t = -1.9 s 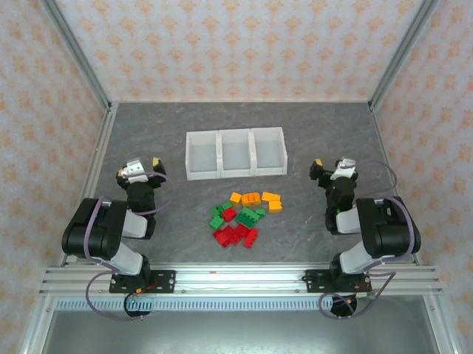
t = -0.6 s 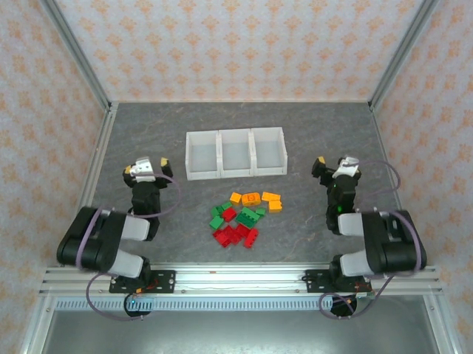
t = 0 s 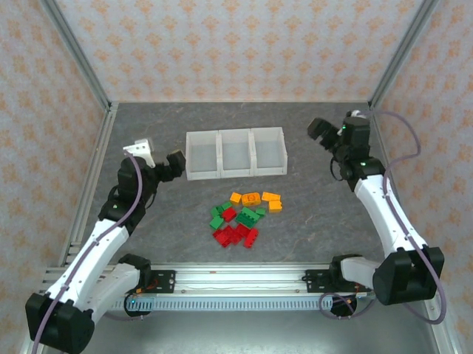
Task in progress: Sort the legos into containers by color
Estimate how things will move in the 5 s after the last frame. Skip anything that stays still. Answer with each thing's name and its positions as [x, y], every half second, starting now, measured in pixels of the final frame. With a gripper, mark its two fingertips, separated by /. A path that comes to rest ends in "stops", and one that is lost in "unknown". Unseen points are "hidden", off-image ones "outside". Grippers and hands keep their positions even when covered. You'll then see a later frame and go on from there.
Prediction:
small orange brick: [275, 206] [275, 206] [275, 206] [275, 202] [276, 178] [278, 155] [277, 138] [267, 144] [261, 148] stops
robot's left gripper: [153, 157]/[178, 151] [160, 179]/[184, 175] [159, 180]/[183, 176] [159, 180]/[182, 176] [159, 180]/[183, 177] [160, 180]/[184, 177] [162, 180]/[185, 179] stops
robot's right gripper: [316, 124]/[338, 138] [270, 185]/[295, 192] [266, 202]/[289, 206] [270, 205]/[288, 207] [276, 203]/[285, 204] [271, 141]/[281, 141] [271, 132]/[279, 133] [261, 139]/[271, 141] [247, 140]/[269, 144] [257, 164]/[280, 162] [273, 185]/[289, 161]

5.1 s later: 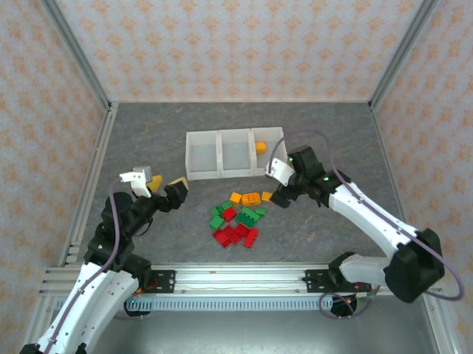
long orange brick: [271, 197] [271, 197] [271, 197] [268, 195] [268, 194] [271, 190] [276, 177] [269, 150] [267, 145] [270, 156] [271, 158]
robot's right gripper: [274, 194]/[287, 169] [270, 206]/[277, 185] [269, 206]/[276, 185] [265, 204]/[271, 185] [266, 203]/[271, 189] [270, 199]/[274, 191] [278, 182]/[281, 178] [268, 138]/[272, 134] [267, 148]/[272, 145] [264, 143]/[278, 136] [261, 125]/[286, 122]

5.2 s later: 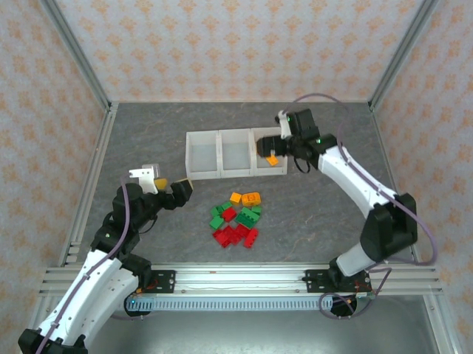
large rounded orange brick: [251, 199] [251, 199] [251, 199] [251, 199] [250, 199] [249, 196] [248, 184] [250, 164] [268, 133] [267, 145] [266, 159]
robot's left gripper: [166, 180]/[189, 180] [166, 180]/[188, 180] [179, 186]/[200, 189] [177, 184]/[199, 189] [177, 185]/[199, 189] [175, 184]/[198, 189] stops
robot's right gripper: [261, 147]/[285, 143] [258, 197]/[269, 172] [251, 200]/[254, 177] [250, 202]/[251, 180] [251, 204]/[250, 184] [251, 203]/[249, 187] [252, 200]/[252, 193] [251, 171]/[253, 164] [265, 139]/[271, 136] [265, 145]/[272, 144] [261, 154]/[274, 153]

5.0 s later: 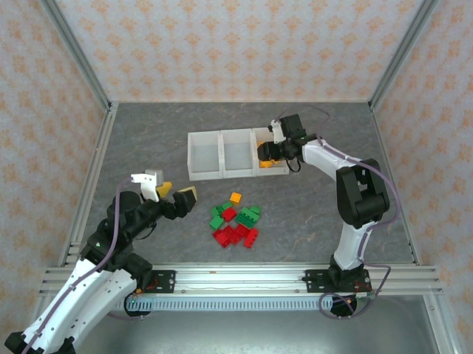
small orange brick: [236, 198] [236, 198] [236, 198] [236, 198] [236, 198] [235, 198] [229, 178] [232, 153] [272, 133] [275, 141] [276, 144]
robot's right gripper: [261, 154]/[274, 152] [259, 149]/[281, 148] [241, 171]/[265, 175] [227, 182]/[250, 188] [220, 190]/[239, 193] [230, 193]/[241, 195] [224, 190]/[232, 191] [227, 140]/[235, 141] [269, 127]/[276, 127] [271, 134]/[279, 134] [268, 137]/[287, 137]

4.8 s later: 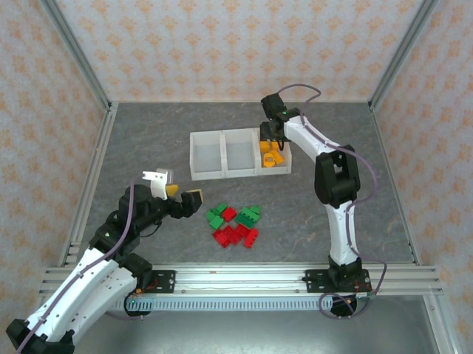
small green brick: [255, 210] [255, 210] [255, 210] [255, 210] [254, 209] [250, 205] [247, 203] [247, 203] [246, 203] [245, 198] hidden
robot's right gripper: [267, 136]/[282, 136] [271, 135]/[296, 139] [257, 186]/[283, 193] [254, 200]/[271, 209] [253, 205]/[265, 211] [246, 199]/[255, 204] [235, 183]/[252, 188] [239, 198]/[256, 199] [242, 202]/[252, 202] [242, 196]/[249, 196] [260, 156]/[267, 156]

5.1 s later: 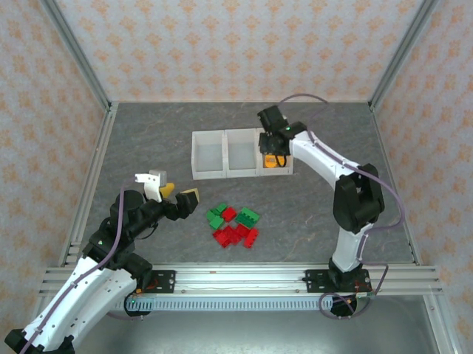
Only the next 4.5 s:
small green brick: hidden [276, 143] [274, 144] [256, 148] [246, 153] stops
long green brick: [251, 215] [251, 215] [251, 215] [251, 215] [251, 215] [250, 214] [250, 214] [250, 214] [252, 208] [255, 201]
robot's left gripper: [174, 185]/[197, 190] [174, 185]/[196, 190] [174, 185]/[196, 190] [174, 185]/[196, 190] [174, 185]/[196, 190] [173, 184]/[196, 190] [174, 185]/[196, 190] [187, 192]/[208, 198] stops
robot's right gripper: [266, 147]/[273, 148] [274, 142]/[280, 142] [270, 143]/[277, 143] [240, 140]/[247, 139] [236, 148]/[247, 148] [232, 148]/[248, 147] [254, 190]/[268, 184] [247, 214]/[256, 209] [251, 203]/[257, 201] [252, 200]/[263, 197]

